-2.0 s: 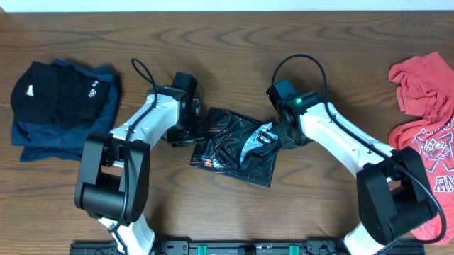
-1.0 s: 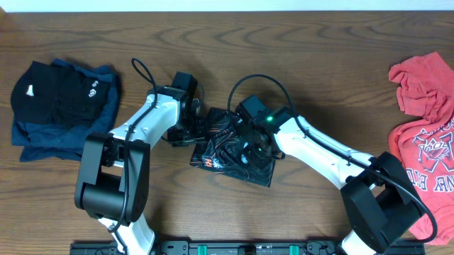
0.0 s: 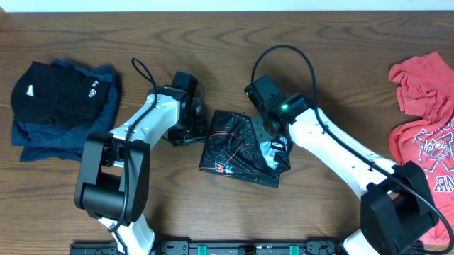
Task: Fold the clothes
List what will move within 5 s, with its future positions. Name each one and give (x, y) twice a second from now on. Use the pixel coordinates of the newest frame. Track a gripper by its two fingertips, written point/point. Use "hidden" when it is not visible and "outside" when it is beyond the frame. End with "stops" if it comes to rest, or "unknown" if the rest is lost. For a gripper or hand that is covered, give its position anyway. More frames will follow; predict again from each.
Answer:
black patterned jersey: (244, 149) (244, 149) (247, 149) (247, 149) (247, 149) (245, 149) (241, 146) (244, 146) (249, 150) (226, 139) (161, 107)
robot's left gripper: (190, 143)/(207, 141) (195, 137)/(211, 135) (195, 137)/(211, 135) (196, 133)/(212, 131) (214, 135)/(230, 137) (201, 139)/(217, 141) (193, 128)/(218, 132) (194, 113)/(217, 115) (214, 120)/(231, 121) (232, 129)/(233, 129) (165, 90)/(165, 90)
robot's right gripper: (260, 129)/(274, 125) (255, 135)/(263, 134) (272, 126)/(275, 125) (284, 124)/(288, 124) (282, 155)/(286, 154) (279, 167)/(283, 167) (277, 164)/(281, 164) (285, 145)/(298, 145) (287, 146)/(299, 145) (291, 147)/(302, 147) (305, 141)/(316, 142)

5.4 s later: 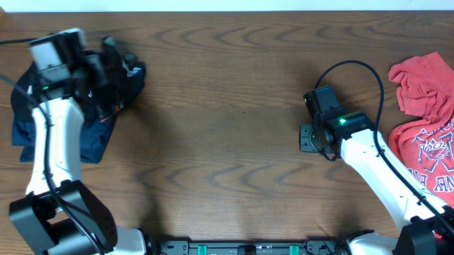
black patterned jersey: (109, 81) (81, 83) (67, 88) (66, 89) (65, 91) (64, 92) stops
robot's left gripper: (88, 66)/(89, 66) (35, 72)/(35, 71) (12, 93)/(20, 88) outside/(14, 77) (23, 92)/(36, 83) (20, 107)/(35, 94) (73, 48)/(105, 41) (177, 94)/(209, 101) (138, 98)/(179, 104) (124, 114)/(168, 120) (125, 122)/(169, 128)
robot's right gripper: (307, 141)/(319, 141) (307, 141)/(319, 141) (307, 141)/(320, 141) (308, 141)/(320, 141) (309, 143)/(322, 143) (308, 142)/(323, 143) (291, 114)/(321, 116) (313, 97)/(347, 102) (338, 99)/(379, 106) (360, 134)/(404, 144) (354, 165)/(398, 174)

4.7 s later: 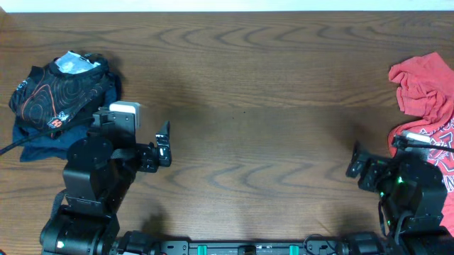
robot's left gripper: (124, 118)/(168, 123) (125, 122)/(169, 128) (126, 123)/(169, 128) (126, 123)/(169, 128) (126, 123)/(169, 128) (126, 123)/(169, 128) (125, 127)/(168, 132) (117, 151)/(156, 148) (115, 142)/(153, 139) (118, 145)/(156, 143) (118, 145)/(156, 143)
robot's right gripper: (357, 144)/(401, 154) (355, 156)/(399, 165) (352, 146)/(398, 148) (336, 136)/(378, 134) (323, 145)/(362, 139) stops

